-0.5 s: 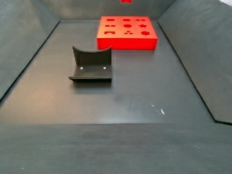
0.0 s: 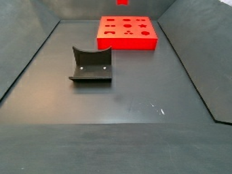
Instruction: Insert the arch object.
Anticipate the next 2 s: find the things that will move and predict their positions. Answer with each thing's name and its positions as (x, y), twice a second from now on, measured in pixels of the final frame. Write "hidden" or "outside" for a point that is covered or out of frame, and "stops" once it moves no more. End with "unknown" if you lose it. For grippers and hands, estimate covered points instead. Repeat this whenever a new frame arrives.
red arch peg: (123, 2) (113, 10) (109, 11) (110, 14) (111, 17)

